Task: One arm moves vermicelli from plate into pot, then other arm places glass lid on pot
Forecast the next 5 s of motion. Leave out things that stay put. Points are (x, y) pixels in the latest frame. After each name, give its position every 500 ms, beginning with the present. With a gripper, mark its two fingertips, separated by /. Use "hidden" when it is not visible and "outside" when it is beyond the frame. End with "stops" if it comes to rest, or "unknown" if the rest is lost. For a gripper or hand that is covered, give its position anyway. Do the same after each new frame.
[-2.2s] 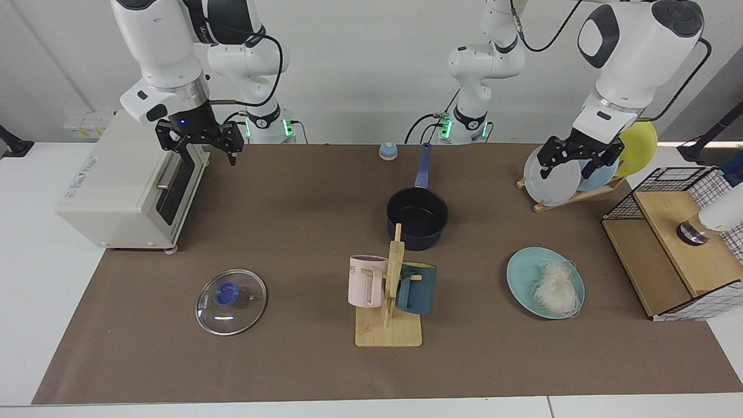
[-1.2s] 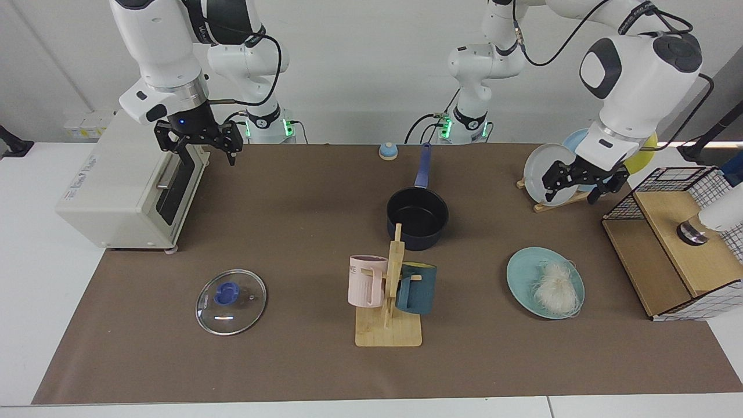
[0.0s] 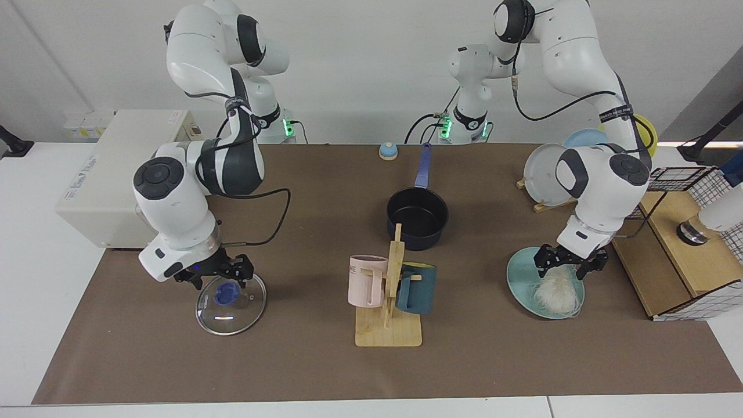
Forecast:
glass lid with blue knob: (231, 302) (231, 302) (231, 302) (231, 302) (230, 301) (222, 283) (204, 232) (199, 209) (201, 209) stops
white vermicelli bundle: (556, 288) (556, 290) (557, 293) (558, 296) (560, 295) (563, 273) (550, 228) (493, 216) (447, 223) (428, 226) (421, 224)
robot's left gripper: (542, 275)/(577, 277) (539, 281)/(573, 282) (533, 289)/(566, 290) (534, 292)/(566, 294) (544, 295)/(558, 296) (552, 271)/(565, 272) (540, 220)/(553, 221) (481, 213)/(493, 213) (433, 220)/(445, 220) (415, 227)/(424, 227) (410, 219)/(420, 219)
robot's right gripper: (203, 288)/(244, 286) (214, 298)/(251, 297) (208, 295)/(245, 294) (210, 295)/(244, 294) (217, 297)/(241, 296) (207, 279)/(233, 279) (185, 214)/(213, 214) (182, 198)/(210, 199) stops

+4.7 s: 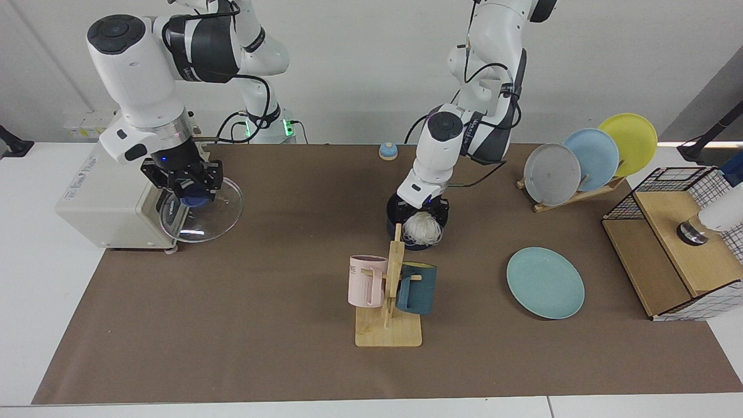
glass lid with blue knob: (201, 209) (210, 209) (222, 208) (252, 204) (301, 198) (352, 199) (395, 205) (414, 211) stops
robot's left gripper: (412, 225)/(422, 225) (410, 217)/(420, 216) (408, 216)/(424, 216) (410, 210)/(441, 209) (490, 222)/(526, 221) (548, 201)/(586, 198) (559, 185)/(598, 183) (553, 183)/(593, 185) stops
robot's right gripper: (185, 198)/(212, 199) (191, 198)/(219, 199) (208, 197)/(235, 198) (235, 193)/(262, 194) (291, 184)/(317, 185) (344, 187)/(368, 188) (393, 195)/(415, 198) (408, 201)/(429, 203) stops

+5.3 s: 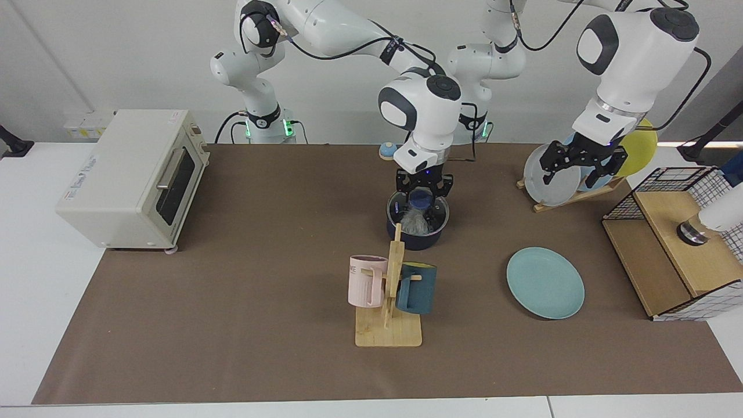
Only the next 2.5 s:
robot's right gripper: (408, 201)/(431, 204) (392, 191)/(426, 196) (294, 173)/(333, 183) (203, 180)/(244, 187) (173, 188)/(214, 194) (176, 172)/(217, 174)

